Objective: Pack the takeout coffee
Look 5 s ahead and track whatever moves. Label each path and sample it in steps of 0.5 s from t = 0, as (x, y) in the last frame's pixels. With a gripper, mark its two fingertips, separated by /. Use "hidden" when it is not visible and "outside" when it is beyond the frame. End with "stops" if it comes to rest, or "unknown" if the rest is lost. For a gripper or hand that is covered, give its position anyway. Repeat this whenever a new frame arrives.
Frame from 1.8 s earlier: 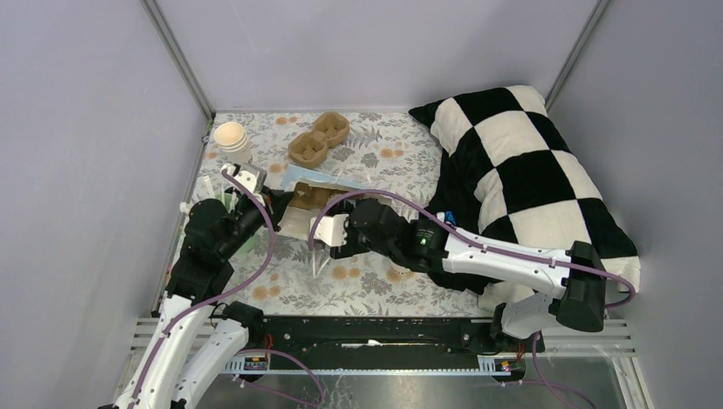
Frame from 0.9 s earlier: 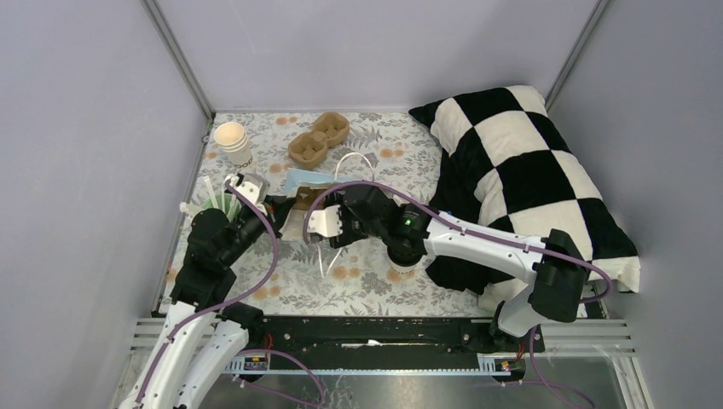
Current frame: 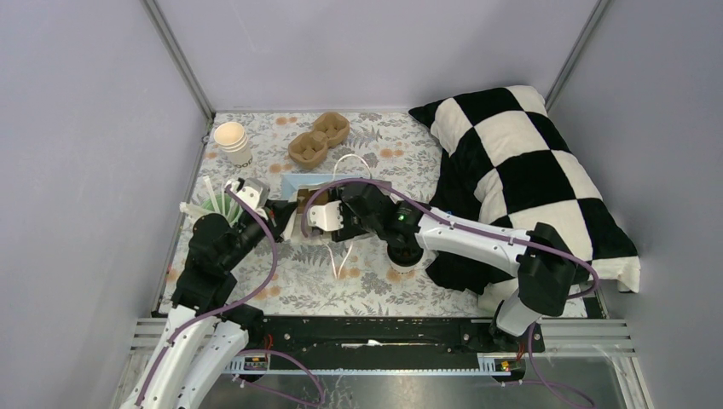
robot's left gripper: (297, 201)/(297, 201) (298, 203)/(298, 203) (299, 212)/(299, 212) (297, 214)/(297, 214) stops
robot's right gripper: (351, 215)/(348, 189) (345, 217)/(344, 190) (345, 218)/(344, 191) (339, 215)/(335, 188) (334, 226)/(327, 199) (336, 220)/(331, 194) (342, 218)/(338, 192) (345, 210)/(342, 184) stops

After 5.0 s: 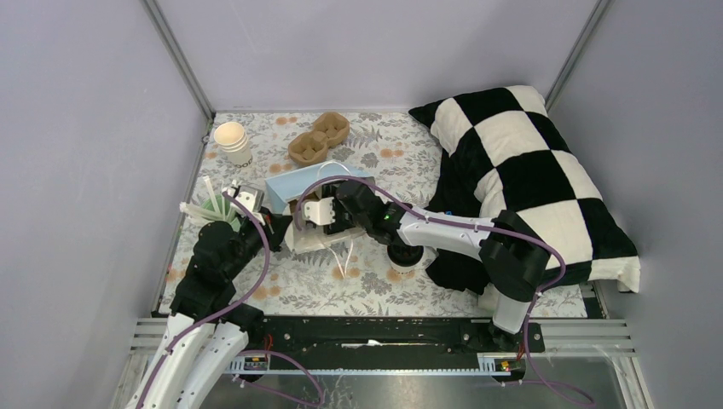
robot's left gripper: (292, 216)/(292, 216) (293, 216)/(293, 216) (297, 217)/(297, 217) (298, 220)/(298, 220) (306, 227)/(306, 227) (302, 234)/(302, 234) (277, 230)/(280, 229) (266, 228)/(283, 222) (273, 215)/(279, 213) (278, 214)/(280, 213) (279, 215)/(279, 215)
robot's right gripper: (342, 209)/(341, 184) (347, 208)/(348, 184) (342, 209)/(343, 184) (338, 212)/(339, 187) (346, 216)/(348, 189) (356, 233)/(354, 206) (342, 227)/(340, 200) (337, 223)/(335, 196) (337, 218)/(336, 191) (344, 218)/(340, 192) (343, 213)/(338, 188)

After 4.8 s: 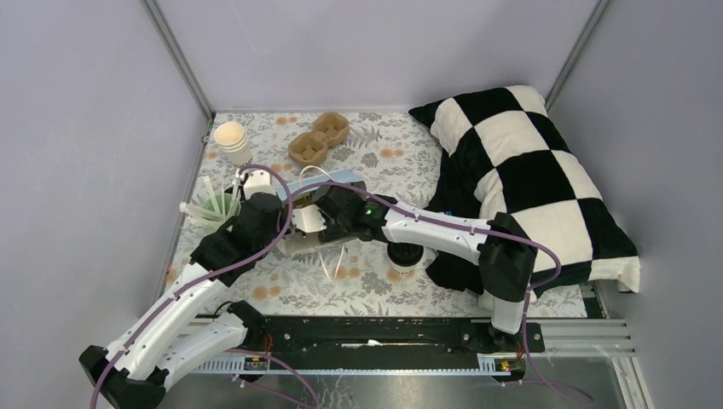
light blue paper bag: (322, 212) (323, 210) (324, 209) (326, 210) (330, 214) (333, 217) (335, 219) (334, 218) (330, 214) stops
brown cardboard cup carrier: (320, 211) (322, 210) (323, 209) (324, 211) (327, 218) (332, 228) (335, 234) (332, 229) (328, 225) stops
robot's left gripper: (279, 214)/(280, 214) (281, 216)/(281, 216) (286, 215)/(286, 215) (289, 217)/(289, 217) (295, 221)/(295, 221) (299, 229)/(299, 229) (296, 227)/(296, 227) (294, 222)/(294, 222) (289, 218)/(289, 218) (287, 216)/(287, 216) (284, 213)/(284, 213)
robot's right gripper: (344, 217)/(339, 191) (340, 212)/(336, 188) (342, 209)/(338, 185) (339, 209)/(335, 185) (346, 222)/(343, 196) (354, 234)/(350, 207) (356, 233)/(353, 206) (356, 229)/(355, 204) (349, 224)/(348, 199) (343, 222)/(343, 197) (342, 222)/(344, 196)

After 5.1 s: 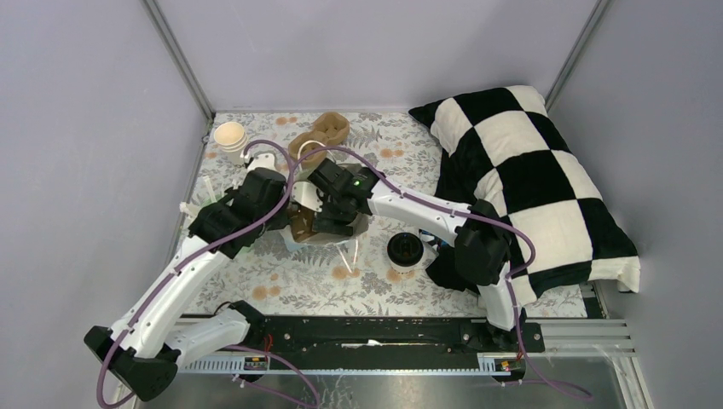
light blue paper bag: (327, 215) (329, 221) (331, 225) (331, 227) (332, 227) (334, 229) (336, 229) stops
brown cardboard cup carrier: (322, 224) (326, 229) (330, 233) (333, 235) (336, 237) (337, 241) (337, 241) (338, 240) (340, 237) stops
white coffee cup with black lid: (342, 220) (350, 227) (356, 233) (358, 235) (359, 236) hidden hidden hidden (365, 235) stops
robot's left gripper: (285, 213)/(285, 213) (287, 215)/(287, 215) (292, 216)/(292, 216) (296, 213)/(296, 213) (297, 218)/(297, 218) stops
robot's right gripper: (342, 228)/(345, 196) (349, 241)/(356, 208) (352, 246)/(361, 213) (354, 252)/(366, 219) (357, 243)/(366, 209) (353, 248)/(362, 214) (351, 244)/(355, 224) (335, 244)/(337, 226) (338, 235)/(348, 199) (424, 154)/(467, 145) (396, 230)/(431, 224)

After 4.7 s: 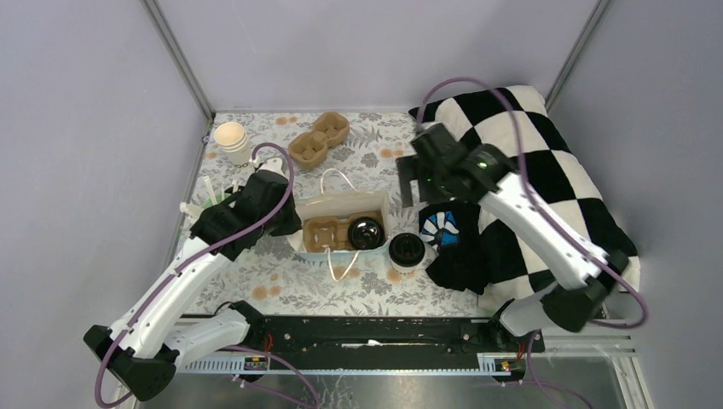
light blue paper bag: (340, 225) (338, 226) (337, 226) (335, 227) (333, 226) (333, 225) (332, 224) (332, 225) (329, 222) (326, 217) (324, 217)
white coffee cup with black lid: (366, 234) (365, 234) (364, 234) (362, 234) (360, 235) (359, 234) (357, 234) (356, 233) (353, 230) stops
white coffee cup with black lid: (406, 252) (406, 252) (406, 252) (405, 252) (404, 251) (404, 251) (404, 251) (404, 251) (404, 251) (406, 250) (417, 235)
robot's left gripper: (299, 221)/(299, 221) (298, 223)/(298, 223) (294, 224)/(294, 224) (293, 225)/(293, 225) (293, 225)/(293, 225) (292, 225)/(292, 225) (292, 224)/(292, 224) (289, 225)/(294, 224) (276, 219)/(292, 216) (271, 209)/(290, 205) (267, 202)/(275, 200)
robot's right gripper: (406, 199)/(443, 193) (394, 240)/(428, 235) (393, 247)/(423, 241) (393, 251)/(422, 243) (393, 250)/(423, 239) (390, 249)/(420, 239) (391, 251)/(419, 240) (391, 250)/(417, 240) (392, 250)/(417, 240) (392, 250)/(417, 240) (404, 238)/(431, 229)

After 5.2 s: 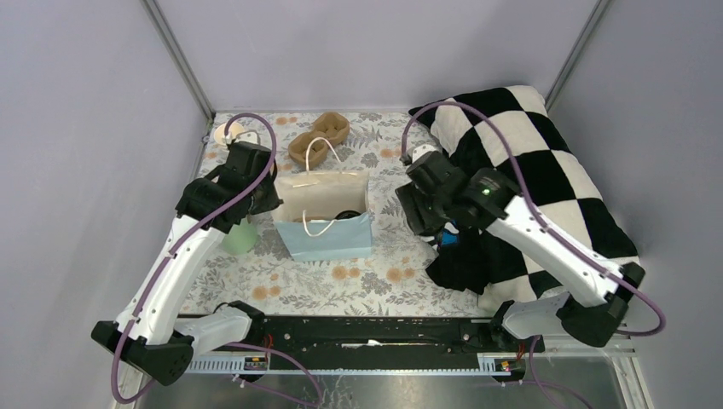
light blue paper bag: (323, 217) (323, 215) (322, 216) (322, 218) (322, 219) (323, 221) (328, 224) (335, 225) (329, 227) (335, 227) (340, 227)
white coffee cup with black lid: (349, 227) (348, 228) (347, 230) hidden hidden hidden hidden hidden hidden (363, 226) (366, 224)
white coffee cup with black lid: (426, 224) (359, 203) (308, 206) (311, 223) hidden hidden hidden hidden hidden hidden hidden
robot's left gripper: (272, 199)/(274, 198) (281, 194)/(281, 194) (283, 194)/(283, 194) (284, 199)/(284, 199) (286, 197)/(286, 197) (288, 199)/(288, 199) (287, 203)/(287, 203) (288, 206)/(288, 206) (287, 219)/(287, 219) (291, 224)/(291, 224) (300, 221)/(300, 221)
robot's right gripper: (414, 221)/(441, 208) (384, 178)/(401, 146) (330, 220)/(332, 183) (326, 236)/(328, 200) (324, 238)/(328, 204) (309, 240)/(320, 210) (313, 231)/(329, 205) (313, 226)/(329, 201) (305, 234)/(320, 208) (309, 241)/(325, 216) (324, 238)/(340, 214)

